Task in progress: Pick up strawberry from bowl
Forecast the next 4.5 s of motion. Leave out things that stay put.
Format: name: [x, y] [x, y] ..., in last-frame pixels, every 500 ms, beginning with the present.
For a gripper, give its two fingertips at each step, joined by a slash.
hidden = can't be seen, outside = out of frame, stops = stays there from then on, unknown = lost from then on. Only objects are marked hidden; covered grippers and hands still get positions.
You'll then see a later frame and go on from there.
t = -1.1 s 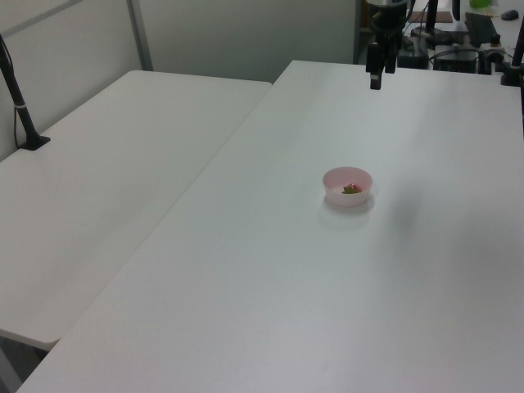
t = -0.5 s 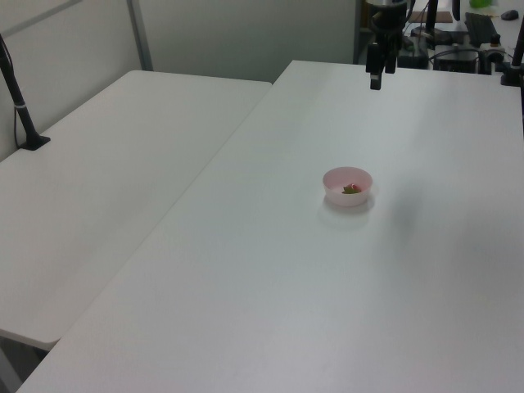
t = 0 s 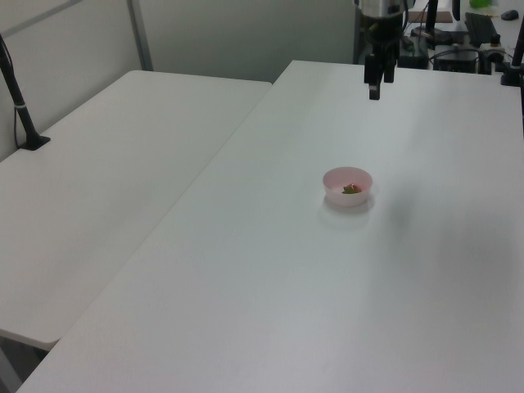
red strawberry: [352, 192] [352, 192] [352, 192] [351, 192] [350, 194] [344, 183] [332, 161] [316, 144] [311, 147] [313, 149]
gripper: [388, 84]/[375, 100] [366, 129]/[355, 147] [352, 161]/[343, 180] [355, 185]/[349, 204] [355, 190]/[350, 204] [351, 188]/[347, 200] [337, 158]/[331, 169] [316, 137]/[307, 147] [315, 145]/[305, 157] [311, 116]/[296, 131]

